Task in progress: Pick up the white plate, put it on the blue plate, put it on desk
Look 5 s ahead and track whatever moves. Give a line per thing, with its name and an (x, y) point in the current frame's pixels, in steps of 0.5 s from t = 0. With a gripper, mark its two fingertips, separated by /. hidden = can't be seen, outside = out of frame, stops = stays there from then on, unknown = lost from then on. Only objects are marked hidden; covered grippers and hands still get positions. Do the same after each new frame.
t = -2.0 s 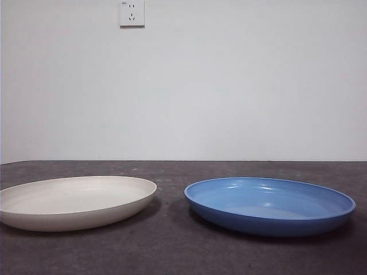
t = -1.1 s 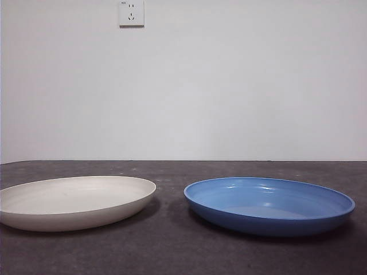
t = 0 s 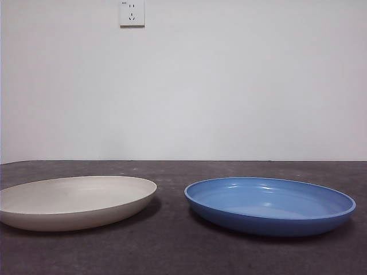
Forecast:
left gripper: outside (41, 3)/(38, 7) (31, 20)/(29, 24) (34, 21)/(21, 34) (49, 31)/(0, 74) (52, 95)/(0, 134) (55, 145)/(0, 179) (56, 159)/(0, 191) (52, 167)/(0, 197) (39, 187)/(3, 202) (28, 200)/(13, 204)
right gripper: outside (309, 0)/(311, 3) (322, 19)/(325, 23) (328, 28)/(331, 32) (320, 23)/(323, 28) (319, 22)/(322, 26) (319, 22)/(322, 27) (319, 23)/(322, 28) (319, 23)/(322, 28) (321, 25)/(324, 30) (324, 26)/(327, 31)

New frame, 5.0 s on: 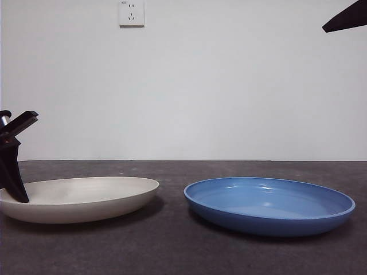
white plate: (78, 200) (92, 156) (148, 110) (220, 105) (252, 151) (266, 180) (265, 191) (266, 196) stops
left gripper: (27, 202)/(13, 206) (41, 151)/(29, 159) (91, 101)/(81, 111) (155, 99)/(154, 114) (183, 140)/(181, 155) (196, 165)/(191, 178) (204, 173)/(186, 180) (230, 141)/(182, 175) (210, 90)/(159, 120) (180, 5)/(125, 32) outside
right gripper: (323, 27)/(326, 32) (348, 2)/(351, 5) outside outside outside outside outside outside outside outside outside

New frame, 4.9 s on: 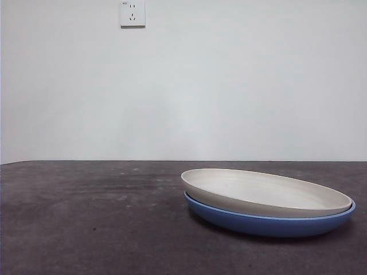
white plate: (266, 196) (266, 196) (266, 196) (266, 196) (266, 196) (265, 196) (260, 193) (250, 181) (196, 147) (168, 166) (165, 191)
blue plate: (270, 207) (270, 207) (270, 207) (270, 207) (270, 207) (269, 207) (264, 204) (254, 192) (199, 156) (172, 175) (168, 200)
right gripper: outside outside (334, 51)/(366, 78) (302, 122)/(358, 148) (287, 158)/(340, 183) (290, 179)/(334, 195) (310, 192)/(330, 193) (305, 174)/(321, 173) (256, 144)/(271, 142) (233, 161)/(247, 160) (231, 187)/(244, 186)

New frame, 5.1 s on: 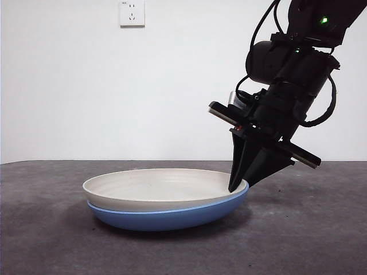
right gripper: (231, 191)/(244, 190) (217, 175)/(253, 193) (241, 90)/(293, 111) outside outside outside outside outside outside outside outside

